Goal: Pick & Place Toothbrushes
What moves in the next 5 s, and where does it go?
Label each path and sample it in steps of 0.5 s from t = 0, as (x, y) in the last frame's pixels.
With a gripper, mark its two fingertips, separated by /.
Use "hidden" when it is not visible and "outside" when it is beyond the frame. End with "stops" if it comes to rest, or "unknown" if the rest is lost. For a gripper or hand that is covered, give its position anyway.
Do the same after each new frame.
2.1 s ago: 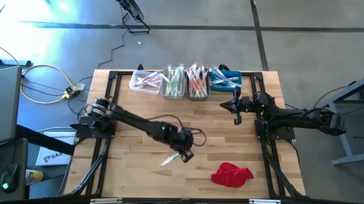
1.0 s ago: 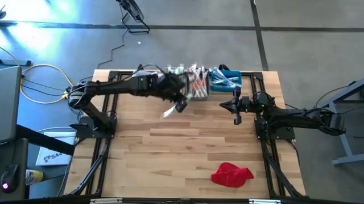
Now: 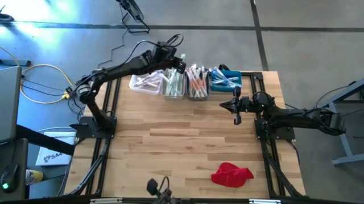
green wrapped toothbrush: (176, 69) (175, 75) (174, 78) (174, 79) (174, 79) (174, 79) (174, 79) hidden (174, 79) stops
robot's left gripper: (181, 59)/(181, 59) (179, 65)/(179, 65) (175, 66)/(175, 66) (173, 68)/(174, 68) (173, 67)/(176, 68) (174, 67)/(177, 68) (172, 69)/(175, 70) (167, 83)/(170, 85) (170, 114)/(173, 117) (176, 122)/(178, 125) (155, 115)/(158, 119)

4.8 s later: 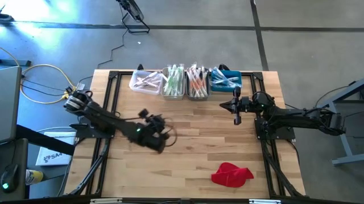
robot's left gripper: (163, 114)/(165, 117) (151, 114)/(154, 118) (162, 119)/(163, 123) (162, 116)/(163, 119) (162, 116)/(163, 120) (161, 116)/(162, 119) (155, 106)/(156, 107) (152, 99)/(152, 99) (152, 99)/(152, 99) (152, 100)/(152, 100) (155, 94)/(155, 94)

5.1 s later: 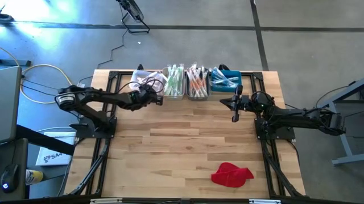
robot's left gripper: (154, 94)/(154, 94) (156, 91)/(156, 91) (158, 92)/(158, 92) (153, 96)/(153, 96) (147, 90)/(147, 90) (146, 88)/(146, 88) (154, 94)/(154, 94) (166, 101)/(166, 101) (172, 98)/(172, 98) stops

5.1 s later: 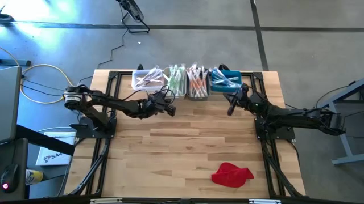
robot's left gripper: (171, 99)/(171, 99) (171, 99)/(171, 99) (172, 98)/(172, 98) (172, 98)/(172, 98) (172, 98)/(172, 98) (172, 98)/(172, 98) (174, 100)/(174, 100) (175, 102)/(175, 102) (181, 117)/(181, 117) stops
robot's right gripper: (222, 94)/(222, 94) (231, 94)/(231, 94) (233, 93)/(233, 93) (233, 90)/(233, 90) (231, 91)/(231, 91) (228, 98)/(228, 98) (215, 102)/(215, 102) (214, 97)/(214, 97) (212, 101)/(212, 101) (209, 115)/(209, 115) (210, 123)/(210, 123)

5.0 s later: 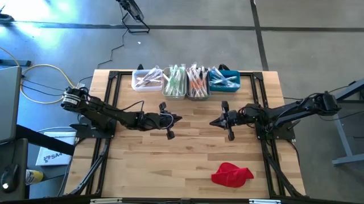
robot's left gripper: (183, 117)/(183, 117) (178, 122)/(178, 122) (171, 129)/(171, 129) (164, 128)/(164, 128) (157, 128)/(157, 128) (149, 129)/(149, 129) (142, 130)/(142, 130) (136, 128)/(136, 128) (134, 131)/(134, 131) (139, 134)/(139, 134) (142, 131)/(142, 131)
robot's right gripper: (210, 123)/(210, 123) (210, 123)/(210, 123) (216, 125)/(216, 125) (226, 122)/(226, 122) (234, 121)/(234, 121) (238, 120)/(238, 120) stops

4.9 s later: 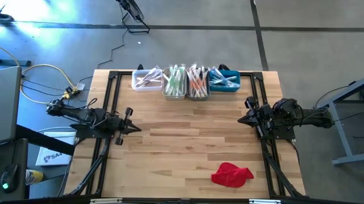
robot's right gripper: (238, 120)/(238, 120) (237, 118)/(237, 118) (241, 117)/(241, 117) (239, 118)/(239, 118) (233, 118)/(233, 118) (230, 121)/(230, 121) stops

